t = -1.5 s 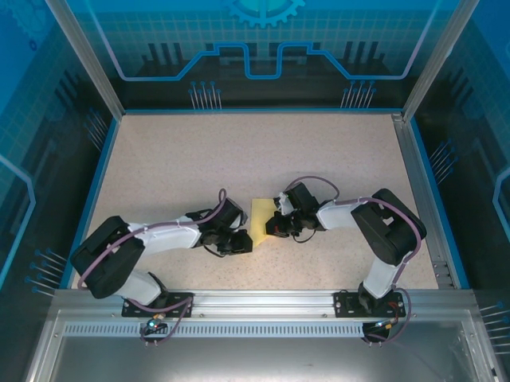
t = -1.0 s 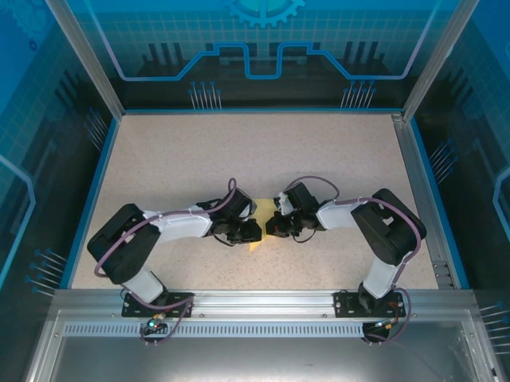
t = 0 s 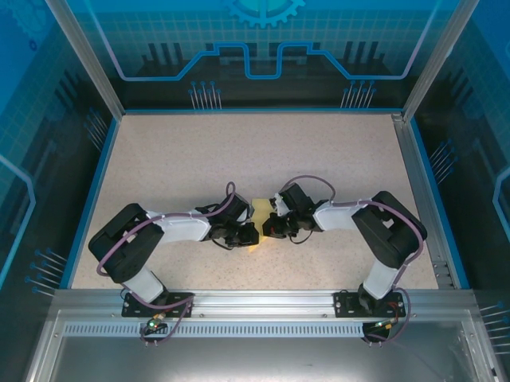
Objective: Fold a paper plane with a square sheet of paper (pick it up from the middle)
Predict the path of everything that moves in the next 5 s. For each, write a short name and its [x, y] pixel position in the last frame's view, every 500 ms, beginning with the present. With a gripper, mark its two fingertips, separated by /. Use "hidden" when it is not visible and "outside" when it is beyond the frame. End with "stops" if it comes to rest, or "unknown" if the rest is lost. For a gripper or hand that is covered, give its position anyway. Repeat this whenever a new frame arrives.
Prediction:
robot's left gripper: [254, 242]/[256, 242] [254, 242]/[256, 242] [254, 242]/[256, 242] [253, 240]/[257, 240] [255, 232]/[258, 231] [252, 231]/[255, 231] [252, 232]/[256, 231] [251, 229]/[262, 230] [249, 240]/[262, 244] [249, 237]/[259, 242] [250, 238]/[256, 241]
robot's right gripper: [263, 234]/[263, 234] [271, 224]/[271, 224] [276, 218]/[276, 218] [279, 217]/[283, 218] [277, 221]/[283, 223] [273, 223]/[279, 226] [272, 223]/[276, 225] [270, 222]/[273, 223] stops

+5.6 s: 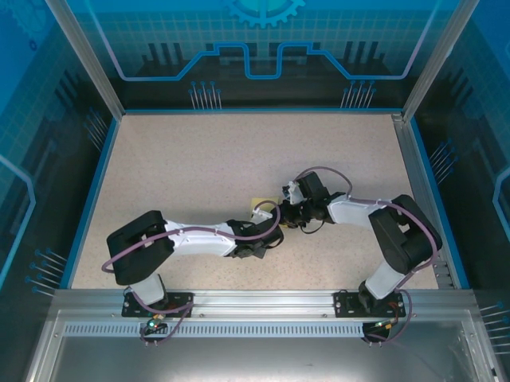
robot's left gripper: [253, 239]/[254, 239] [251, 237]/[252, 237] [248, 235]/[248, 235] stops
robot's right gripper: [269, 221]/[273, 222] [273, 215]/[276, 216] [262, 222]/[264, 222] [255, 218]/[256, 218] stops

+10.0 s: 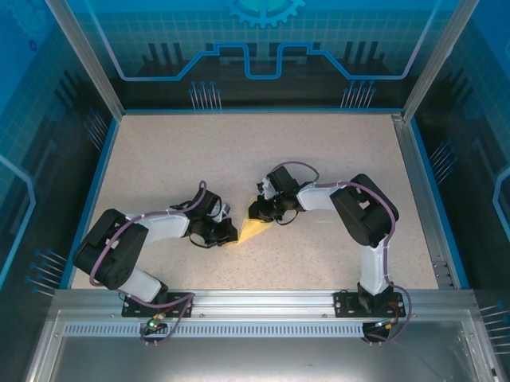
robot's left gripper: [235, 241]/[236, 240] [233, 233]/[238, 231] [246, 232]/[250, 230] [244, 233]/[247, 232] [242, 224]/[245, 223] [247, 230]/[249, 229] stops
robot's right gripper: [249, 218]/[251, 219] [249, 218]/[251, 219] [249, 218]/[251, 219] [249, 218]/[251, 219] [249, 218]/[251, 219] [249, 218]/[251, 219] [258, 210]/[259, 210] [253, 216]/[253, 216] [254, 220]/[254, 220] [256, 219]/[257, 219] [253, 216]/[254, 216]

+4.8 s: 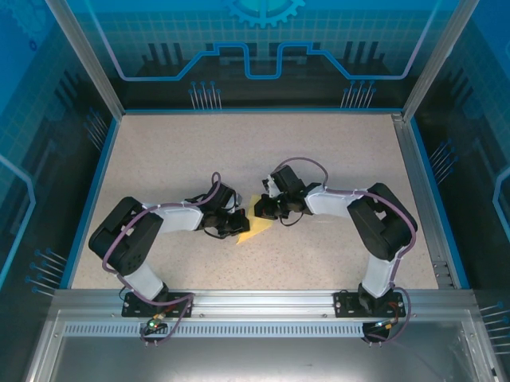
robot's right gripper: [255, 214]/[256, 215] [253, 220]/[254, 220] [258, 215]/[259, 215] [260, 211]/[261, 211] [265, 202]/[266, 203] [272, 193]/[273, 193] [264, 193]/[265, 193] [266, 202]/[267, 202] [272, 198]/[273, 198] [271, 190]/[273, 191] [256, 208]/[257, 208]

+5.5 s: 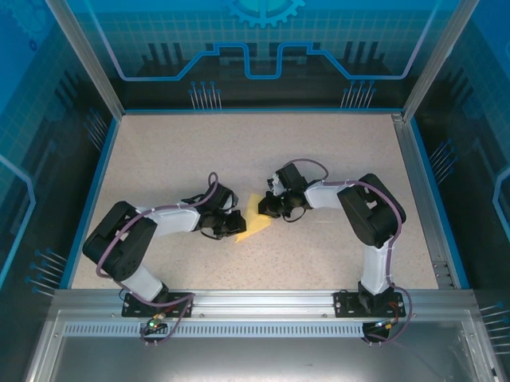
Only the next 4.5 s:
robot's left gripper: [242, 230]/[244, 230] [250, 225]/[252, 224] [246, 233]/[248, 232] [243, 234]/[246, 233] [239, 237]/[241, 237] [237, 239]/[239, 239] [234, 241]/[236, 241] [231, 236]/[234, 234] [245, 227]/[247, 226] [244, 228]/[246, 227]

